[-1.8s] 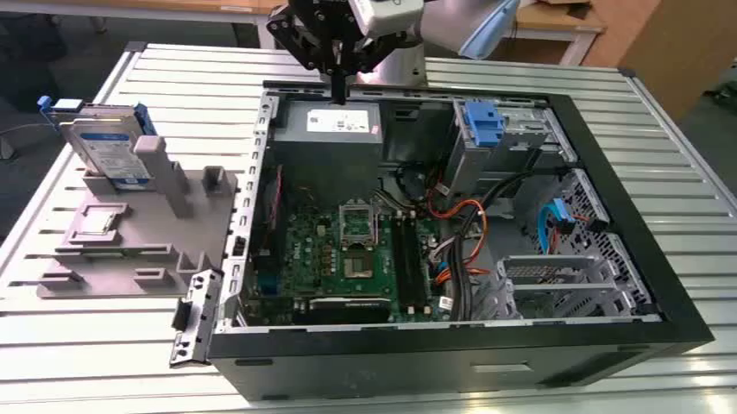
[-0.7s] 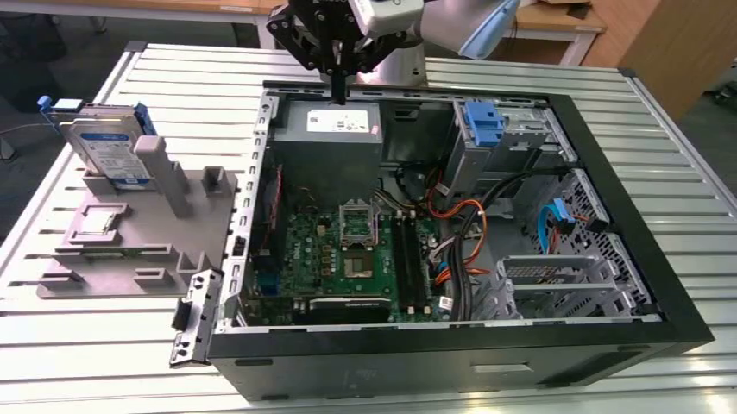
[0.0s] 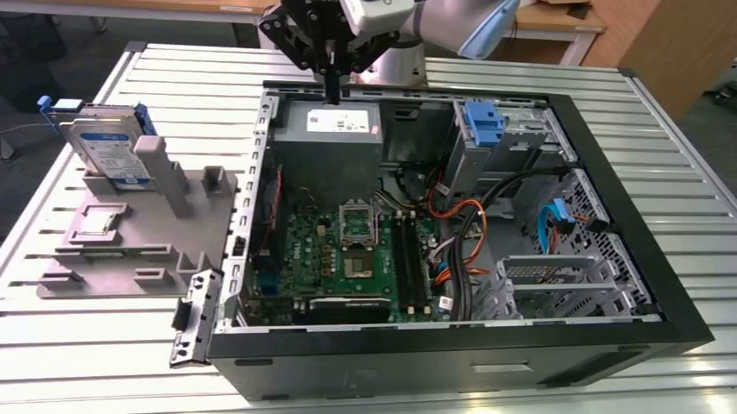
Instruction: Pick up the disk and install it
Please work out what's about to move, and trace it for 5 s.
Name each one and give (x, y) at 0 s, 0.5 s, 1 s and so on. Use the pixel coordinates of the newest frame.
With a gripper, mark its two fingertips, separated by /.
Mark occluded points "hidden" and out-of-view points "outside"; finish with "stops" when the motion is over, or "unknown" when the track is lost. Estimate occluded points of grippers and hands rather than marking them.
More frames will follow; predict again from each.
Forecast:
gripper: (335, 100)/(335, 100) (327, 100)/(327, 100) (319, 100)/(318, 100) (309, 100)/(308, 100) (306, 100)/(306, 100) (305, 100)/(305, 100) (296, 100)/(296, 100) (282, 100)/(281, 100) (266, 100)/(265, 100) (250, 100)/(250, 100) (233, 100)/(233, 100)

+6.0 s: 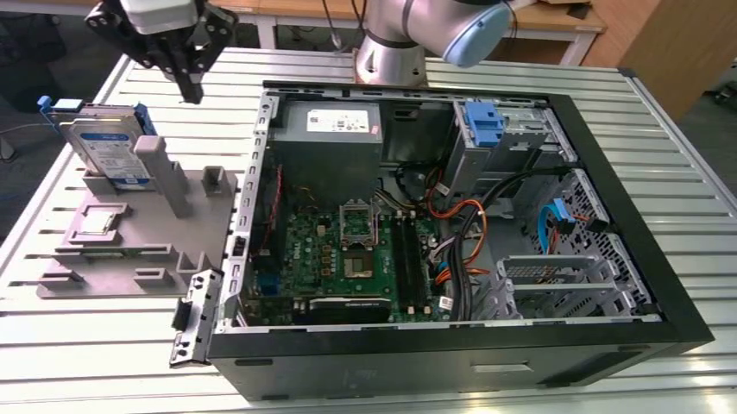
gripper: (198, 99)/(198, 99) (178, 99)/(178, 99) (164, 99)/(164, 99) (153, 99)/(153, 99) (142, 100)/(142, 100) (129, 100)/(129, 100) (115, 101)/(115, 101) (101, 100)/(101, 100) (100, 97)/(100, 97) (99, 94)/(99, 94) (93, 93)/(93, 93)

